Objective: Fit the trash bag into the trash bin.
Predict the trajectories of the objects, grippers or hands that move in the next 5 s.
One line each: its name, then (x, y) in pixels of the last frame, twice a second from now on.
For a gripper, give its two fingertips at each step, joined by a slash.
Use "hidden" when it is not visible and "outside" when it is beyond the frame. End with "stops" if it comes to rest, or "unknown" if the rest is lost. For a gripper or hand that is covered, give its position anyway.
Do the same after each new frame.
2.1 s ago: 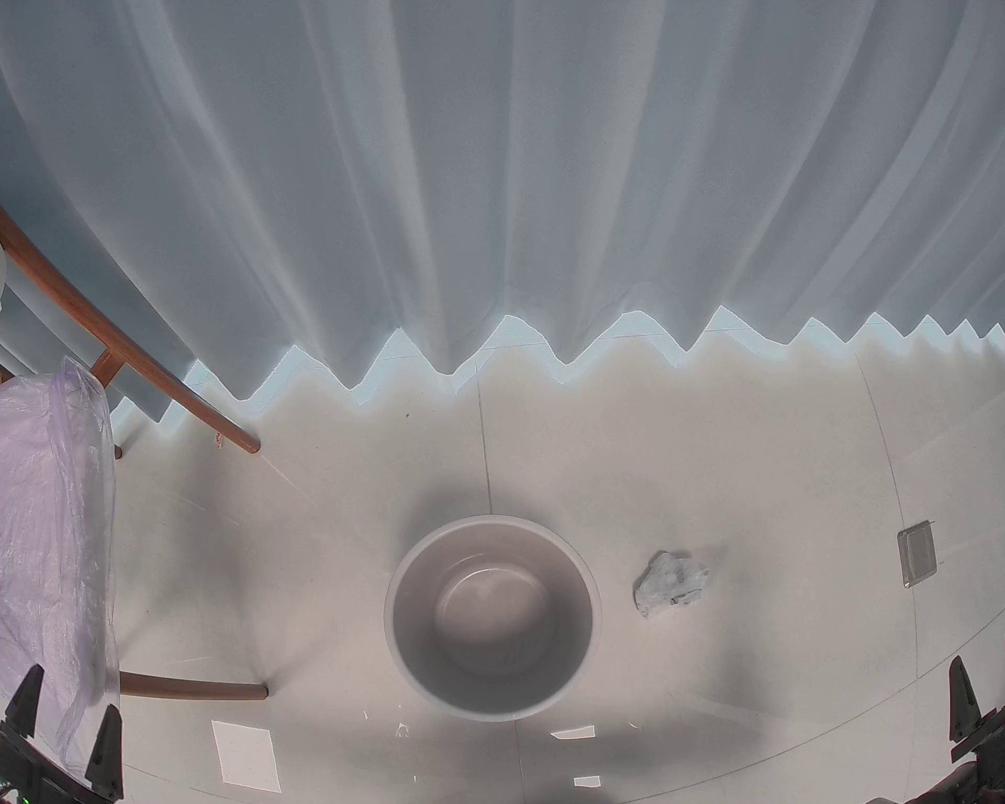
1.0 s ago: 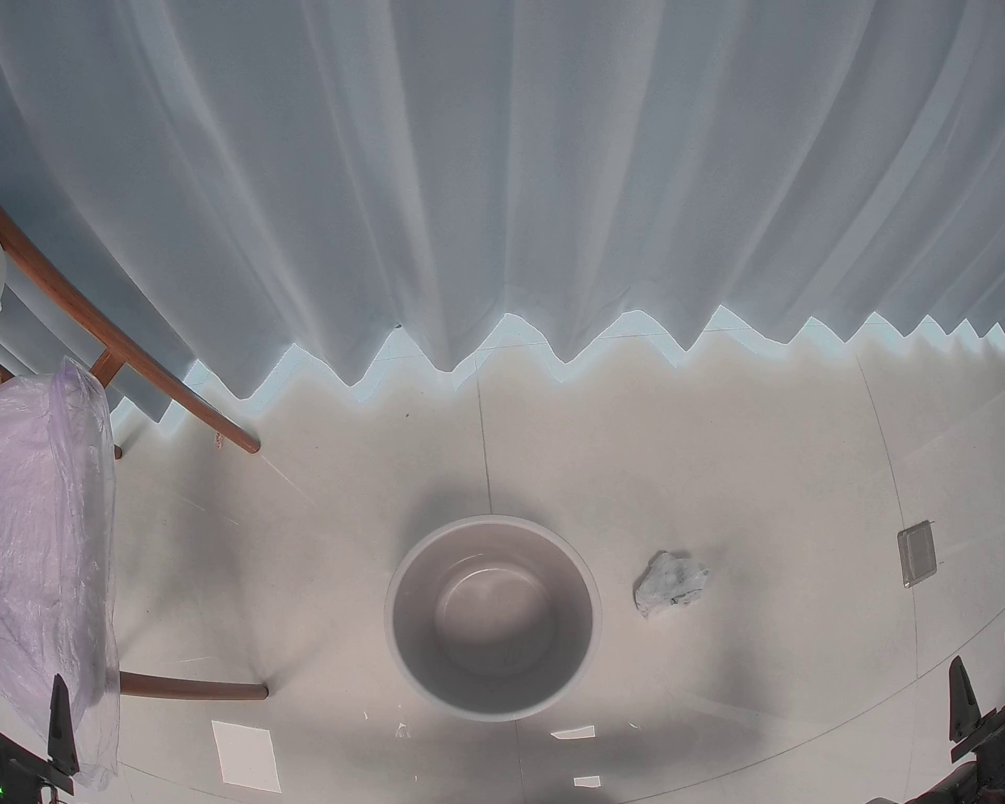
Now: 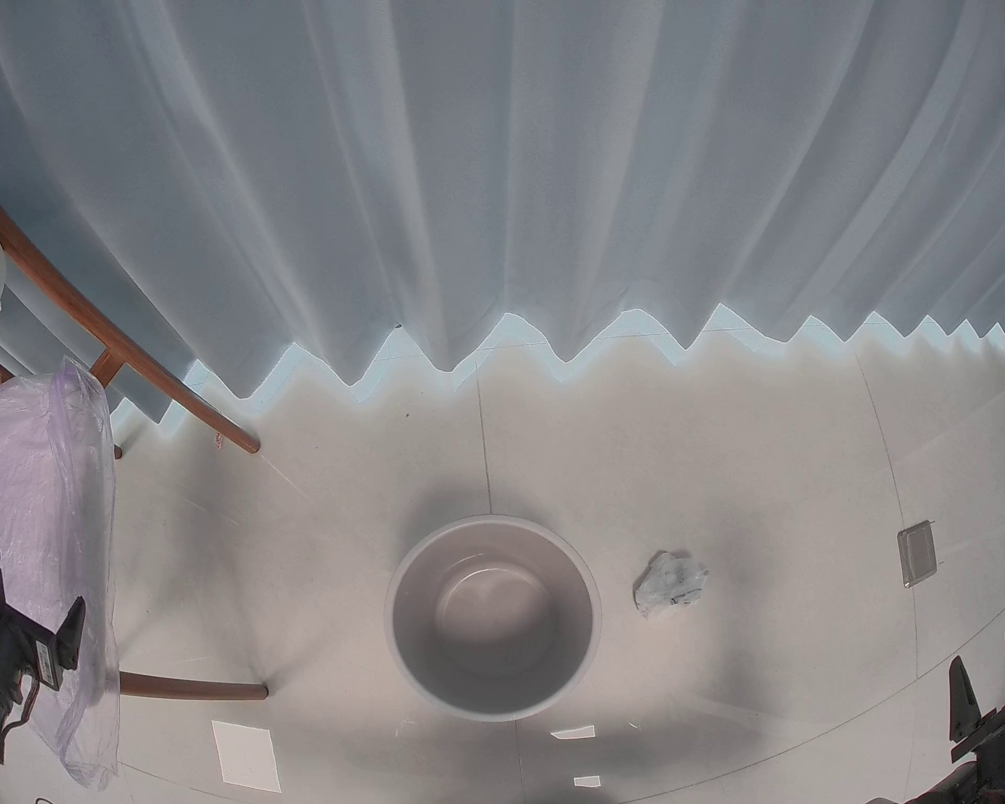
purple plastic trash bag: (47, 557) (47, 557) (47, 557) (47, 557) (50, 559) (78, 557) (133, 537) (220, 542) (325, 568) (430, 594) (415, 605)
robot's left gripper: (1, 555)/(80, 601) (34, 519)/(110, 561) (47, 519)/(121, 559) (71, 527)/(96, 542) (84, 530)/(88, 532) (128, 555)/(132, 556) (179, 577)/(182, 579) (236, 595)/(237, 600) (348, 540)/(350, 545) (384, 607)/(387, 611) (361, 583)/(364, 585)

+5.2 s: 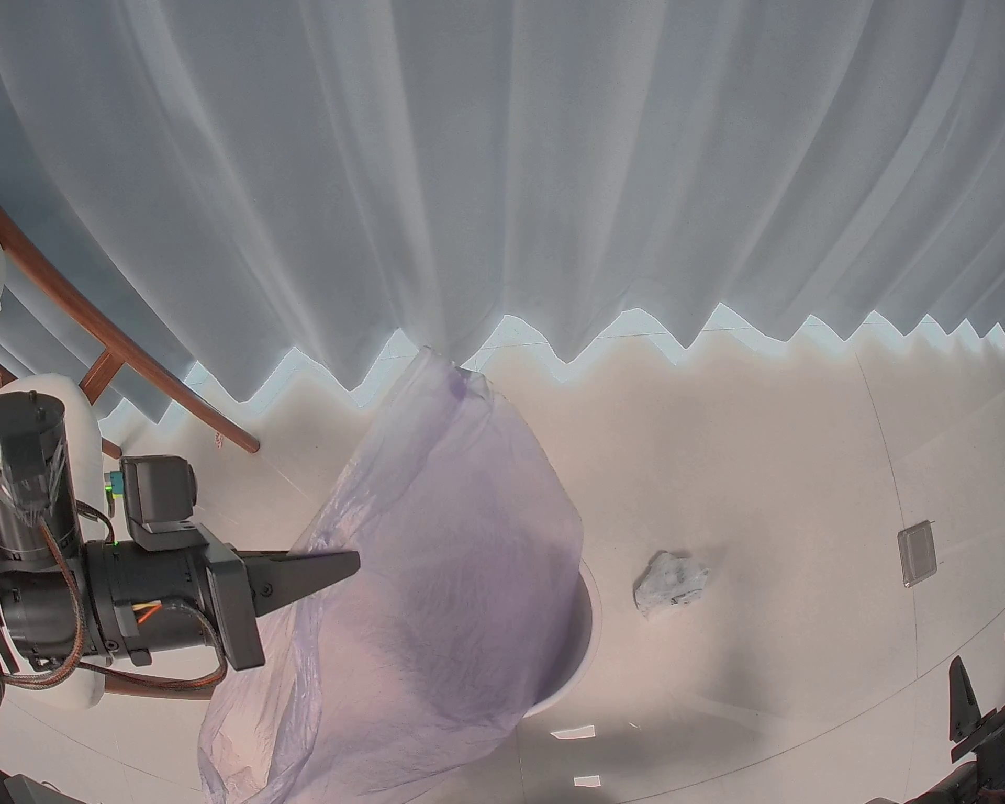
purple plastic trash bag: (408, 609) (411, 594) (415, 578) (435, 584) (456, 590) (477, 597) (475, 599) (470, 599) (470, 600) (476, 604) (484, 608)
robot's left gripper: (353, 562)/(357, 564) (324, 525)/(328, 526) (384, 512)/(388, 512) (446, 610)/(449, 613) (441, 627)/(444, 630) (455, 648)/(458, 651) (451, 650)/(454, 653) (434, 654)/(437, 658) (431, 672)/(434, 677) (446, 684)/(449, 688) (454, 692)/(457, 697)
robot's right gripper: (958, 661)/outside (958, 661)/outside (958, 661)/outside (958, 661)/outside (957, 662)/outside (960, 659)/outside outside (957, 462)/(983, 488) (888, 471)/(934, 482) (828, 504)/(873, 501) (758, 446)/(808, 446)

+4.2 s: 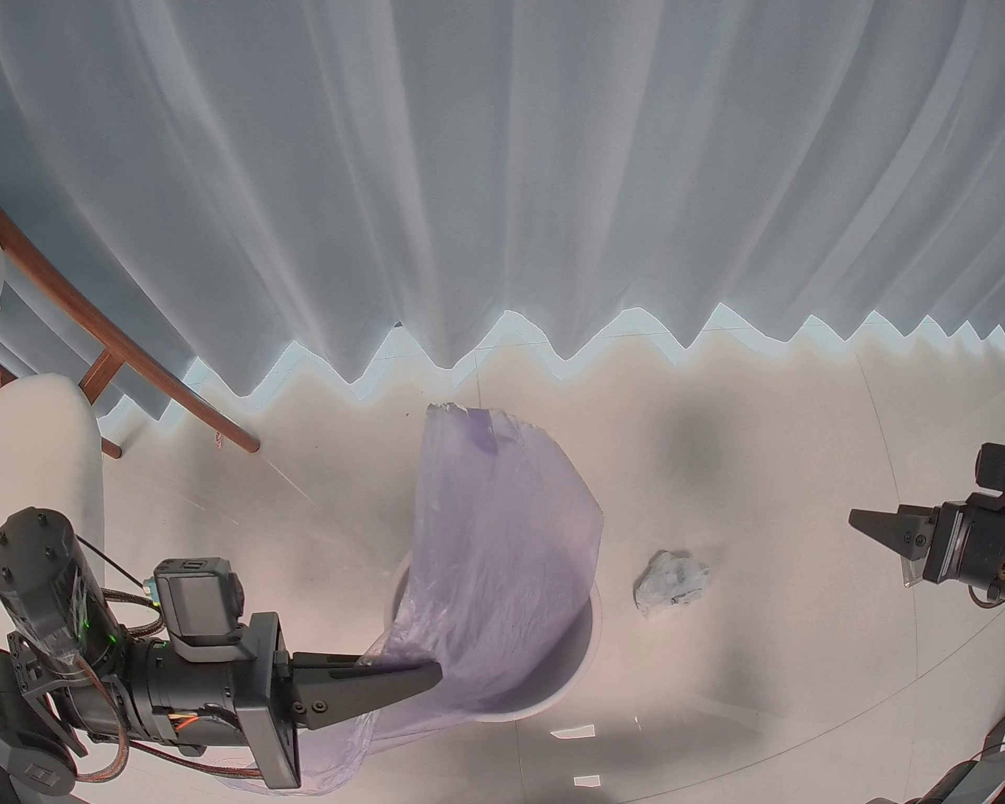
purple plastic trash bag: (471, 601) (479, 605) (487, 609) (490, 612) (490, 612) (481, 616) (470, 622) (467, 625) (466, 625) (449, 622) (451, 606)
robot's left gripper: (434, 671)/(437, 676) (451, 691)/(453, 696) (456, 694)/(459, 699) (464, 693)/(466, 698) (466, 694)/(469, 699) (467, 693)/(470, 698) (472, 688)/(475, 693) (477, 690)/(480, 694) (476, 663)/(479, 667) (473, 581)/(476, 583) (476, 554)/(480, 555)
robot's right gripper: (856, 519)/(902, 515) (806, 475)/(852, 473) (737, 410)/(789, 414) (665, 412)/(724, 417) (634, 451)/(638, 451) (567, 510)/(570, 510) (524, 570)/(527, 569) (506, 630)/(510, 629) (581, 534)/(584, 534) (605, 574)/(608, 573) (559, 699)/(563, 697)

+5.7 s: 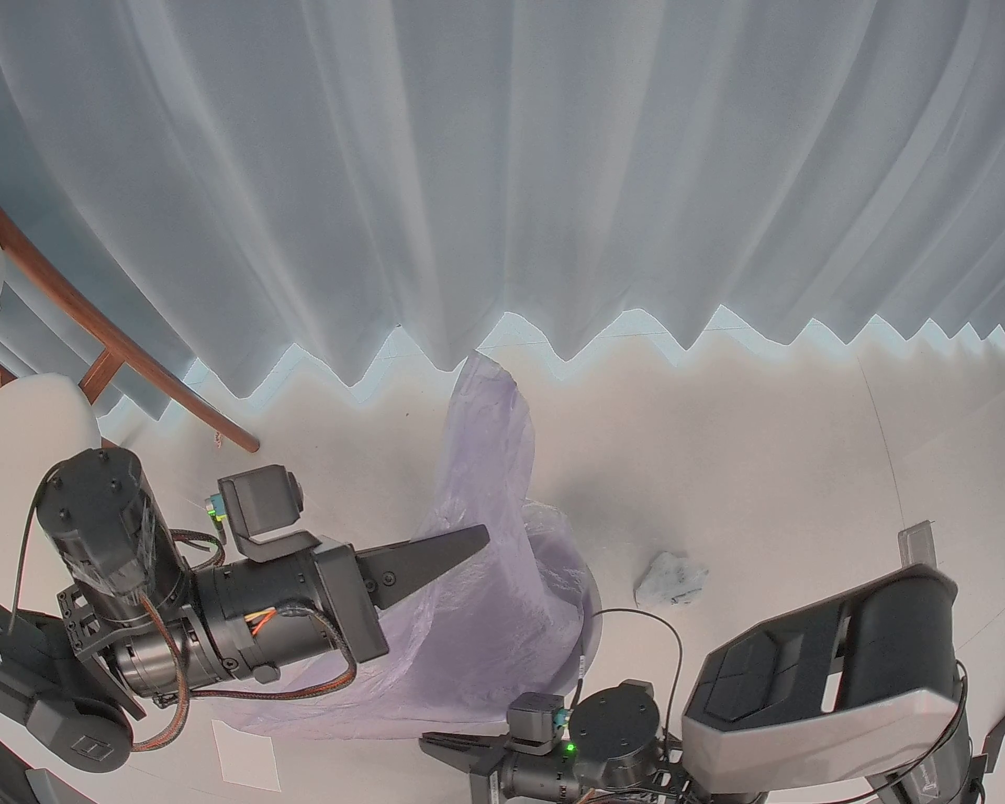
purple plastic trash bag: (449, 606) (449, 600) (454, 593) (458, 586) (462, 580) (463, 572) (467, 551) (472, 557) (475, 560) (474, 566) (471, 570)
robot's left gripper: (480, 538)/(484, 538) (482, 539)/(486, 540) (482, 538)/(486, 538) (482, 538)/(485, 539) (481, 539)/(485, 540) (483, 539)/(487, 539) (487, 550)/(491, 551) (476, 542)/(480, 542) (458, 551)/(462, 551) (449, 585)/(453, 585) (456, 609)/(461, 609)
robot's right gripper: (427, 742)/(431, 740) (357, 744)/(360, 742) (325, 747)/(329, 745) (331, 714)/(335, 713) (384, 657)/(388, 657) (455, 608)/(460, 608) (514, 565)/(518, 566) (487, 588)/(491, 589) (480, 676)/(485, 676) (580, 618)/(584, 619) (522, 549)/(526, 550)

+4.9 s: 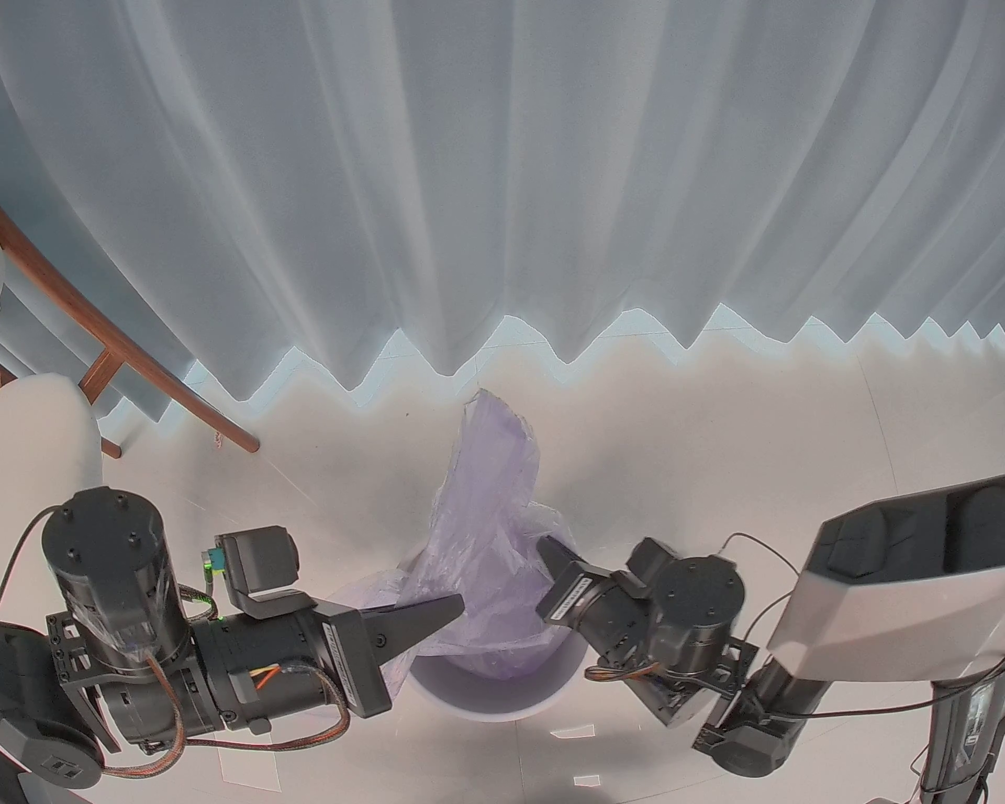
purple plastic trash bag: (471, 568) (470, 575) (468, 576) (466, 597) (465, 601) (467, 603) (470, 602) (472, 602) (473, 604) (479, 603) (502, 592)
robot's left gripper: (456, 606)/(461, 607) (453, 606)/(457, 607) (452, 608)/(456, 609) (442, 655)/(446, 657) (442, 666)/(446, 668) (438, 670)/(443, 673) (440, 663)/(444, 666) (439, 660)/(444, 663) (443, 663)/(448, 666) (433, 658)/(461, 676) (394, 617)/(474, 648)
robot's right gripper: (545, 546)/(549, 547) (475, 565)/(479, 566) (539, 578)/(543, 579) (581, 547)/(584, 548) (529, 535)/(600, 562) (493, 498)/(570, 538) (506, 567)/(582, 598) (489, 605)/(566, 632) (516, 593)/(520, 595) (533, 567)/(537, 569) (594, 534)/(598, 537)

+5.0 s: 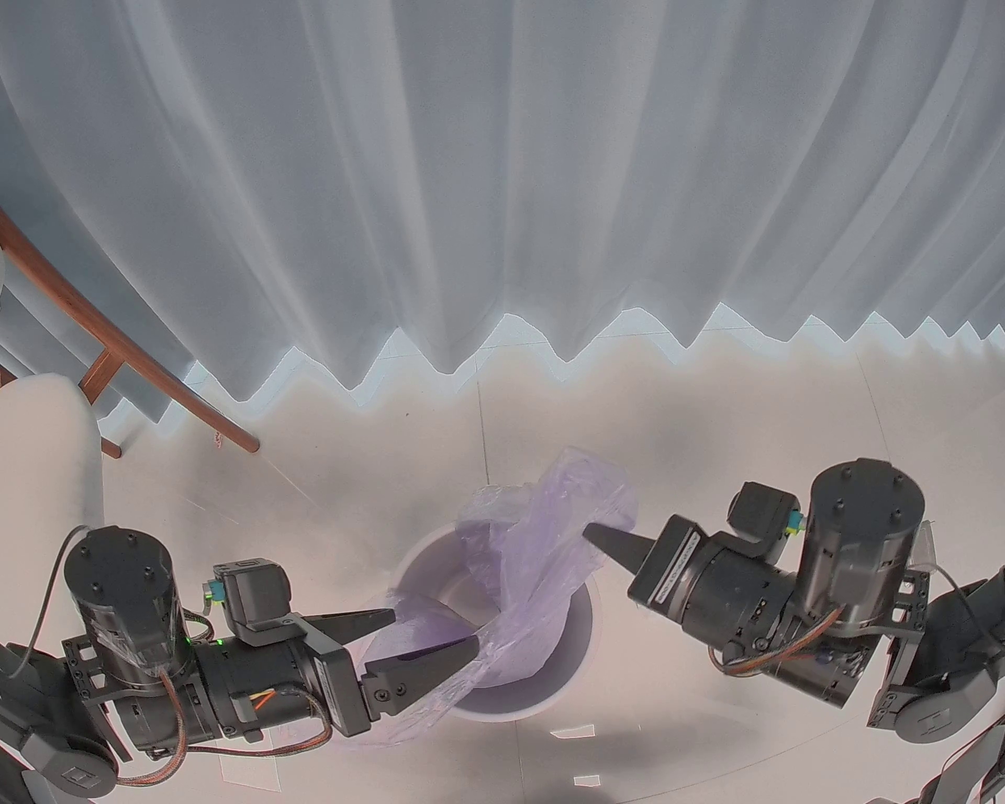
purple plastic trash bag: (502, 592) (506, 594) (509, 587) (509, 585) (510, 583) (506, 587) (500, 593) (504, 602) (524, 616) (518, 604) (510, 582)
robot's left gripper: (394, 617)/(474, 648) (358, 611)/(423, 659) (332, 617)/(391, 676) (319, 634)/(371, 693) (324, 636)/(377, 684) (337, 642)/(390, 689) (363, 658)/(366, 660) (368, 555)/(371, 554) (427, 582)/(431, 582) (452, 551)/(455, 551) (423, 540)/(426, 538)
robot's right gripper: (594, 534)/(598, 537) (620, 501)/(623, 504) (617, 480)/(620, 483) (620, 466)/(623, 469) (621, 466)/(624, 469) (624, 479)/(627, 482) (628, 496)/(630, 499) (697, 496)/(698, 499) (696, 502)/(698, 505) (674, 504)/(676, 507) (636, 471)/(638, 474)

